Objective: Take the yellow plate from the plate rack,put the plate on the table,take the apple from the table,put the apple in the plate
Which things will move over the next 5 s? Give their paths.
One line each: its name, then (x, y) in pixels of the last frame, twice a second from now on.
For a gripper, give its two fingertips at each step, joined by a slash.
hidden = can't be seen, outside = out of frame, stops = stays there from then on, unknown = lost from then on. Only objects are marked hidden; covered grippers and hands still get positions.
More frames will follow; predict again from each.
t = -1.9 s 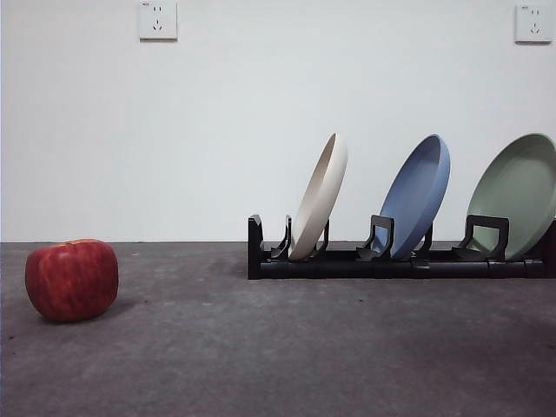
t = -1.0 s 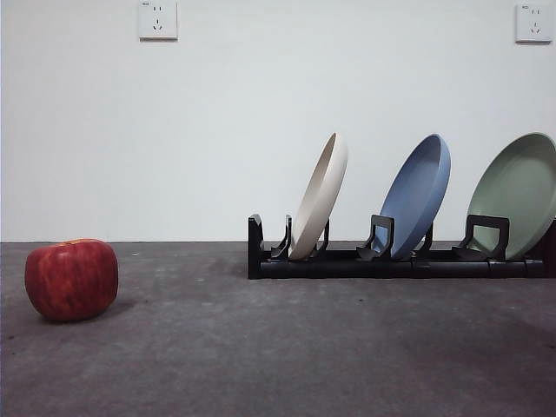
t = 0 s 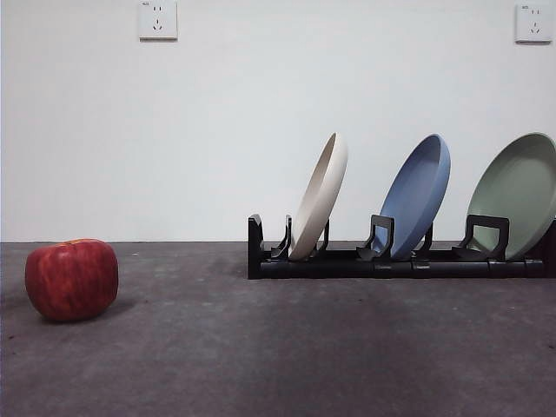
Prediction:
pale yellow plate: (319, 197) (319, 197) (319, 197) (319, 197) (319, 197) (319, 197) (319, 197) (317, 194) (310, 111) (289, 60) (268, 99)
left gripper: outside (111, 53)/(108, 57) (199, 74)/(192, 84) (271, 91)/(236, 131) (303, 97)/(258, 136) (341, 155)/(292, 182) (342, 169)/(320, 177) (339, 167)/(325, 167) (329, 61)/(313, 62) outside outside
right gripper: outside (549, 67)/(553, 73) (540, 61)/(545, 67) (538, 59)/(544, 65) (539, 61)/(544, 67) (537, 91)/(543, 97) (540, 101)/(546, 107) (542, 102)/(548, 108) stops

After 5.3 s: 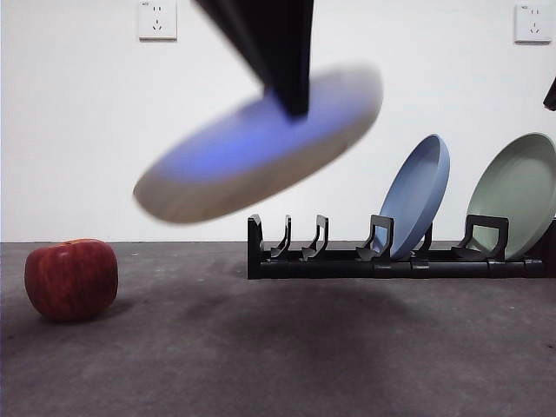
pale yellow plate: (258, 144) (247, 298) (247, 326) stops
red apple: (72, 280) (72, 280) (72, 280) (72, 280) (72, 280) (72, 280) (72, 280) (83, 260) (130, 188) (198, 161) (226, 242)
left gripper: (298, 117)/(281, 101) (264, 336)/(261, 314) (272, 346)/(268, 304) outside outside outside outside outside outside outside outside
right gripper: (544, 104)/(550, 110) (544, 104)/(550, 110) (544, 104)/(550, 110) (415, 91)/(421, 96) (229, 86)/(270, 110) (58, 151)/(155, 184) (7, 260)/(115, 260) (33, 277)/(130, 269) (88, 205)/(169, 204) (157, 182)/(237, 174) (184, 270)/(266, 248)

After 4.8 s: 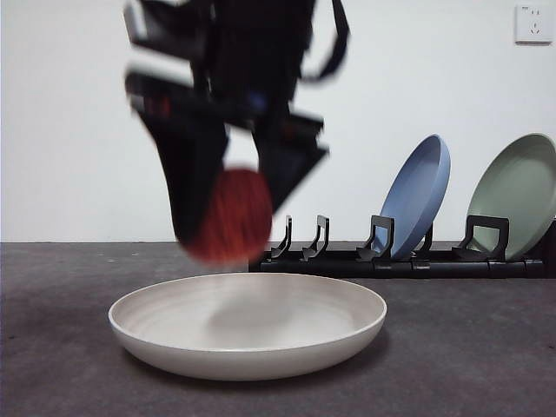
red apple: (225, 216) (227, 275) (222, 296) stops
right gripper: (184, 243)/(263, 222) (184, 303)/(269, 280) (180, 341)/(277, 317) (193, 236)/(295, 234) (304, 17)/(403, 69) outside outside outside outside outside outside

